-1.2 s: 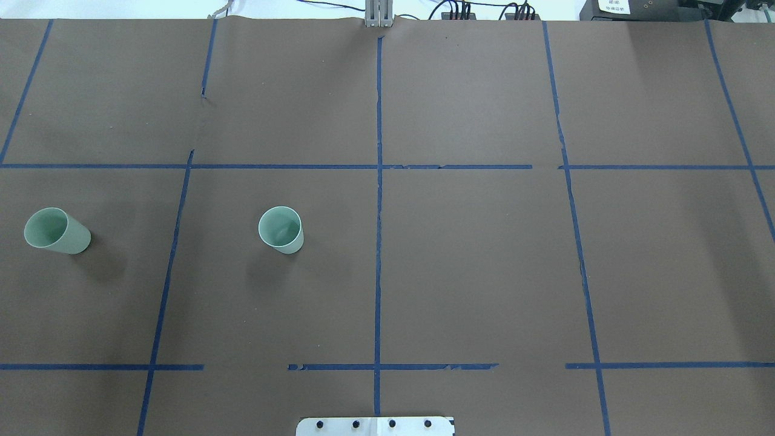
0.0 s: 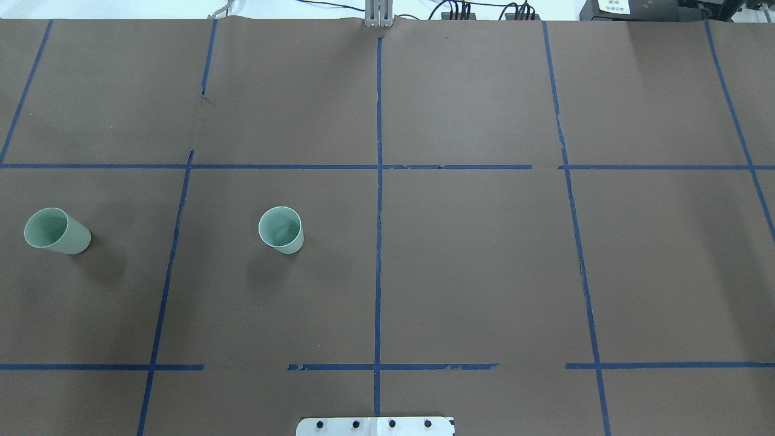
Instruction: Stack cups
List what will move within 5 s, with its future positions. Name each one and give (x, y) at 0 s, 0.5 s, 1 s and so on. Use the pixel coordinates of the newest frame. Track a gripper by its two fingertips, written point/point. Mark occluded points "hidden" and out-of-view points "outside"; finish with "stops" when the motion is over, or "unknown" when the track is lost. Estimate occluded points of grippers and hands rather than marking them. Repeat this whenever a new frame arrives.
mint green cup: (58, 231) (58, 231) (58, 231) (58, 231) (59, 231) (61, 227) (71, 214) (130, 182) (207, 190) (254, 199) (266, 203)
robot's left gripper: outside outside outside/(36, 203) (6, 214)/(51, 214) (20, 225)/(57, 226) (42, 225)/(45, 225) (51, 213)/(53, 213) (99, 183)/(101, 183) (200, 190)/(201, 190) (236, 207)/(238, 207) (245, 210)/(247, 209)

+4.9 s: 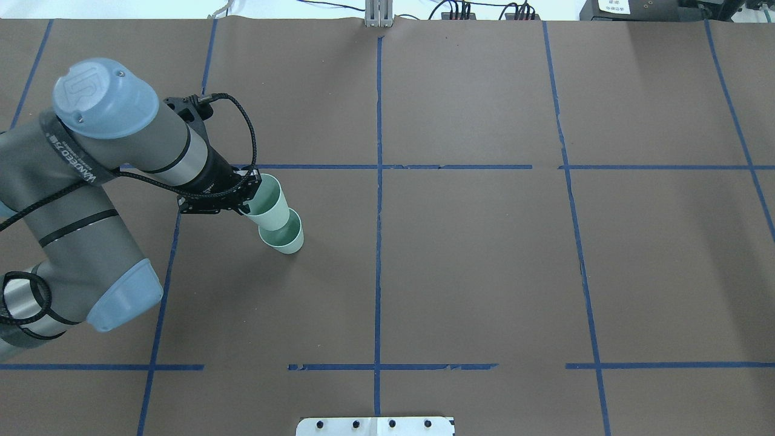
mint green cup: (265, 202) (270, 208) (277, 222) stops
robot's left gripper: (245, 209)/(246, 209) (248, 214)/(250, 213) (251, 219)/(253, 218) (226, 219)/(265, 205) (147, 208)/(198, 204) outside/(37, 193) outside outside outside stops

